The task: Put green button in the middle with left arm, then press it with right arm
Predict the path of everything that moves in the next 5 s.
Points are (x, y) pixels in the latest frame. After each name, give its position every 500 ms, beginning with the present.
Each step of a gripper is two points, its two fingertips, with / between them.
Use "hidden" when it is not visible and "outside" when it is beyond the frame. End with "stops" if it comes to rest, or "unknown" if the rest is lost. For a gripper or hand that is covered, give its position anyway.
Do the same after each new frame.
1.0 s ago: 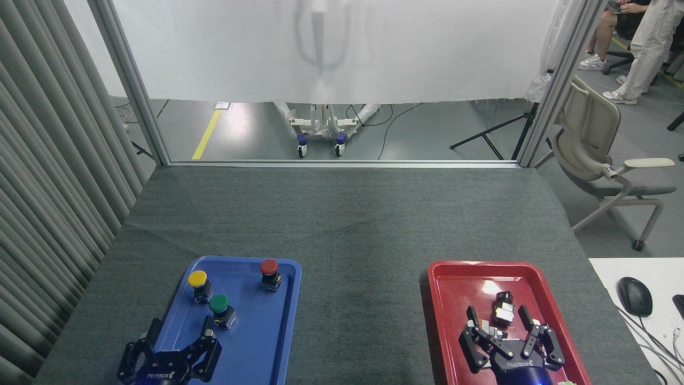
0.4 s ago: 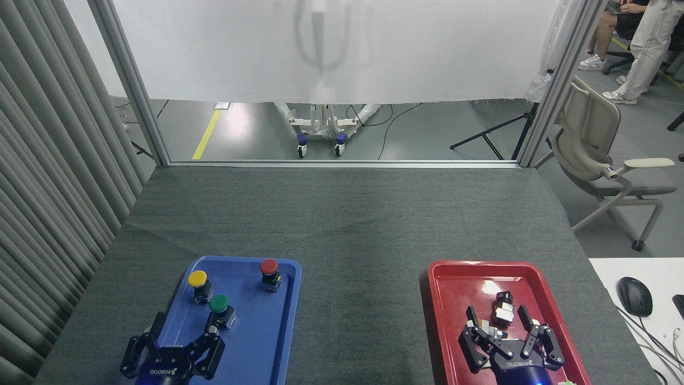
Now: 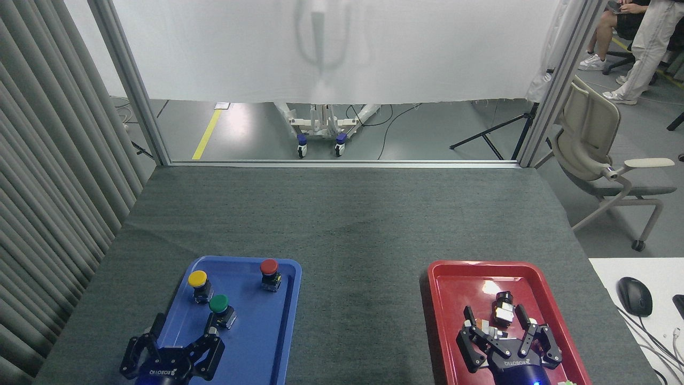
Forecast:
green push button: (221, 311) (221, 311) (221, 311) (221, 311) (221, 311) (221, 311) (226, 312) (270, 290) (353, 307) (373, 320) (373, 322)
robot's left gripper: (162, 311)/(209, 310) (160, 311)/(207, 312) (163, 316)/(209, 316) (171, 317)/(215, 318) (192, 313)/(231, 318) (209, 304)/(236, 309) (230, 306)/(230, 306) (261, 281)/(261, 281) (373, 300)/(373, 300) (358, 298)/(390, 324) (298, 273)/(340, 292)
robot's right gripper: (515, 305)/(468, 307) (507, 304)/(460, 308) (508, 302)/(460, 305) (509, 302)/(461, 305) (509, 303)/(461, 306) (508, 303)/(460, 306) (507, 301)/(459, 305) (507, 302)/(459, 306) (507, 302)/(459, 306) (498, 298)/(450, 303) (481, 296)/(440, 300)

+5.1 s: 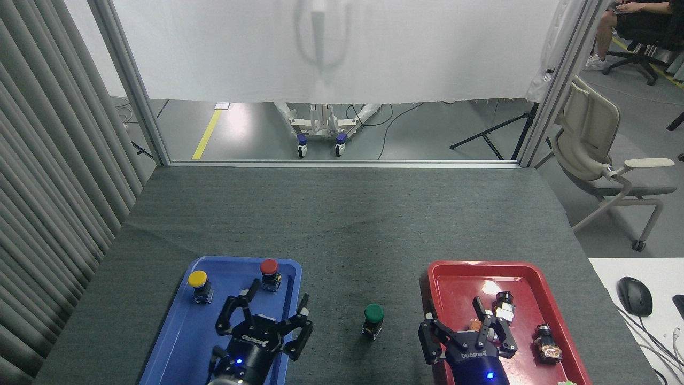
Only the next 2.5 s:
robot's left gripper: (251, 279)/(297, 291) (193, 310)/(239, 314) (180, 314)/(227, 317) (179, 314)/(227, 317) (175, 314)/(223, 316) (172, 314)/(219, 313)
robot's right gripper: (464, 295)/(434, 298) (401, 294)/(401, 294) (373, 301)/(373, 301) (373, 311)/(373, 311) (431, 288)/(386, 295) (487, 301)/(439, 308)

